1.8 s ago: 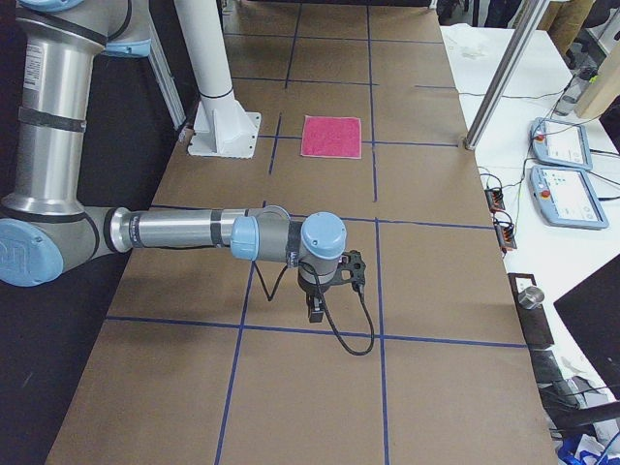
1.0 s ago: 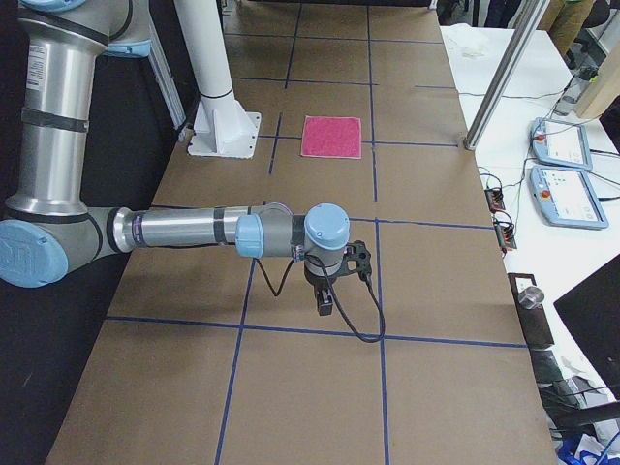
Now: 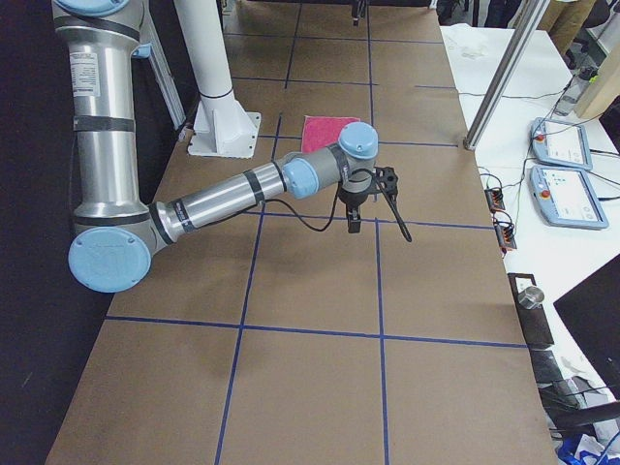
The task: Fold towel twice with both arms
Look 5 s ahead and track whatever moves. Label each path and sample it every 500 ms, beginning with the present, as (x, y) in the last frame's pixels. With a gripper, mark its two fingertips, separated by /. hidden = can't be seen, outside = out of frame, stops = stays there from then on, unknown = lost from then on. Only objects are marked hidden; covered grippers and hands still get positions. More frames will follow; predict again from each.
robot's left gripper: (362, 19)/(355, 26) (345, 50)/(341, 59) (322, 79)/(322, 89) (312, 101)/(315, 110) (310, 111)/(315, 119) (309, 116)/(313, 123) stops
robot's right gripper: (349, 204)/(352, 231) (346, 160)/(344, 183) (329, 140)/(324, 159) (317, 134)/(310, 152) stops

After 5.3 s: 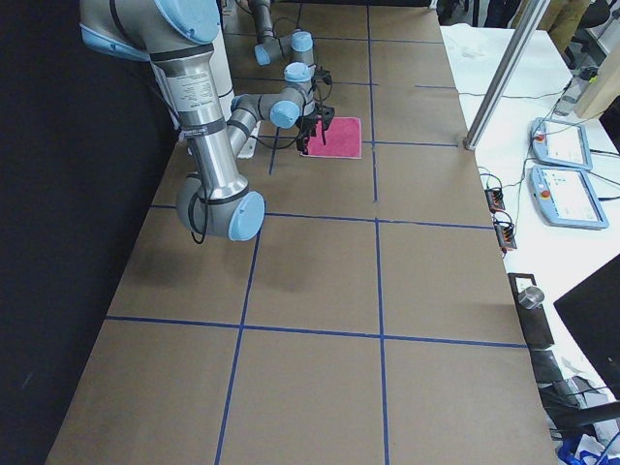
robot's left gripper: (309, 120)/(309, 120) (309, 120)/(309, 120) (309, 120)/(309, 120) (309, 120)/(309, 120) (309, 120)/(309, 120) (306, 117)/(306, 117) (299, 102)/(299, 102) (305, 106)/(305, 106) (317, 109)/(317, 110) (327, 107)/(328, 109) (345, 95)/(351, 103)
robot's right gripper: (313, 138)/(306, 154) (313, 142)/(306, 153) (310, 148)/(303, 157) (306, 150)/(300, 157) (304, 153)/(303, 154) (306, 145)/(306, 145) (301, 135)/(301, 135) (310, 141)/(310, 141) (324, 140)/(324, 140) (337, 142)/(336, 143) (361, 137)/(354, 146)

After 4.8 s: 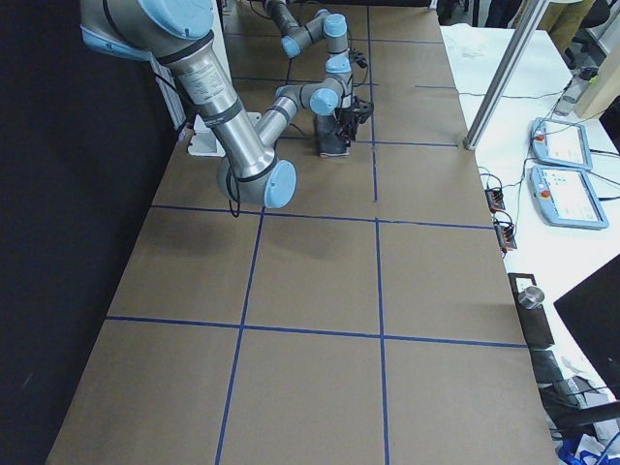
pink and grey towel: (332, 133) (332, 133) (332, 134) (332, 135) (332, 135) (332, 135) (332, 137) (334, 140) (335, 143) (338, 145) (341, 147)
robot's left gripper: (341, 100)/(345, 106) (344, 94)/(350, 102) (333, 100)/(338, 110) (323, 107)/(329, 116) (316, 113)/(321, 121) (315, 117)/(317, 121) (314, 118)/(315, 119) (316, 122)/(316, 122) (324, 139)/(324, 139) (330, 150)/(330, 151) (341, 143)/(344, 148)
robot's right gripper: (353, 140)/(349, 146) (364, 132)/(355, 147) (365, 138)/(360, 155) (363, 148)/(364, 166) (361, 151)/(363, 170) (361, 151)/(363, 170) (361, 150)/(363, 170) (361, 151)/(363, 170) (361, 153)/(363, 173) (361, 159)/(364, 179) (361, 158)/(364, 179)

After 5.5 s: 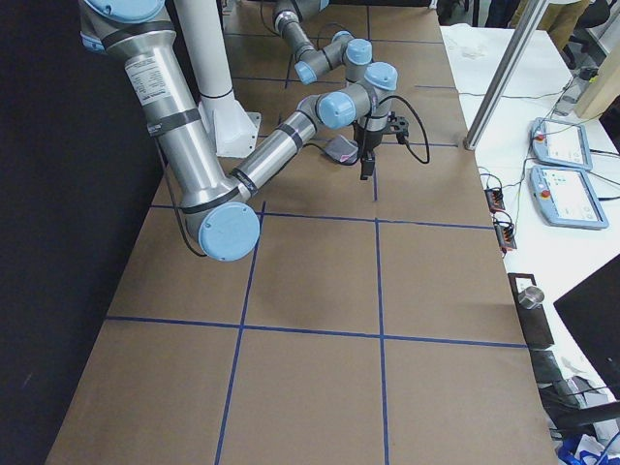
robot's left gripper: (347, 127)/(354, 140) (357, 101)/(358, 113) (367, 58)/(363, 69) (371, 16)/(364, 25) outside/(349, 3) outside/(339, 2) outside stops
robot's right gripper: (360, 159)/(363, 179) (360, 181)/(368, 204) (349, 230)/(361, 256) (317, 271)/(328, 302) (303, 283)/(311, 316) stops

